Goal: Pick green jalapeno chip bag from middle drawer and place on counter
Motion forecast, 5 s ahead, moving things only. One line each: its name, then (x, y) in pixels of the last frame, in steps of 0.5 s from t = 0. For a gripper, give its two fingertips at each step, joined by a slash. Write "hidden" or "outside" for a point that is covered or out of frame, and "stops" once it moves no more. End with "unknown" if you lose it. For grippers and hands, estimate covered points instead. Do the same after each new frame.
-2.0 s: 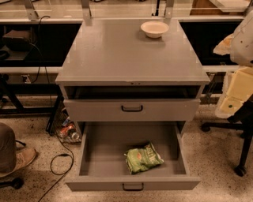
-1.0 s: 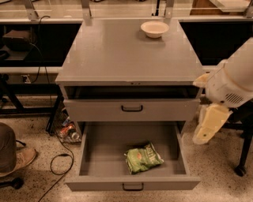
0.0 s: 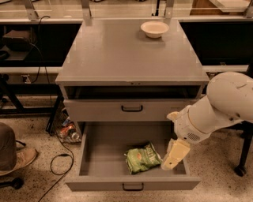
robot gripper with yellow fingers: (165, 167)/(167, 117) (158, 172)/(164, 125) (150, 174)/(160, 134) (145, 172)/(158, 137) (144, 169)/(157, 135) (144, 164)/(157, 134) (144, 165)/(155, 136) (144, 169)/(153, 142) (145, 166)/(151, 148) (147, 162)/(150, 153) (149, 158)/(151, 152)

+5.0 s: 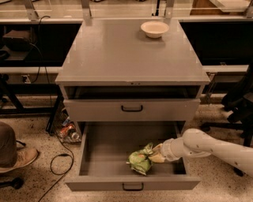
green jalapeno chip bag: (142, 159) (149, 153) (157, 148) (163, 144) (177, 133) (181, 123) (183, 119) (180, 94) (176, 64) (164, 50) (161, 53)
robot gripper with yellow fingers: (149, 158)/(151, 152) (158, 151)/(160, 145) (167, 147)/(168, 140) (173, 143)/(175, 136) (188, 132)/(190, 124) (193, 122)/(195, 113) (195, 117)/(196, 108) (192, 92)/(194, 83) (187, 62)/(189, 54) (175, 48)/(178, 41) (170, 48)/(175, 39)

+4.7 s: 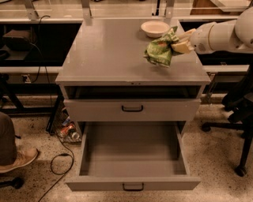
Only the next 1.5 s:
green jalapeno chip bag: (162, 48) (161, 55) (161, 59) (161, 60)
robot gripper with yellow fingers: (172, 46)/(175, 39) (169, 49)/(175, 38) (167, 56)/(181, 33) (166, 63)/(188, 27)

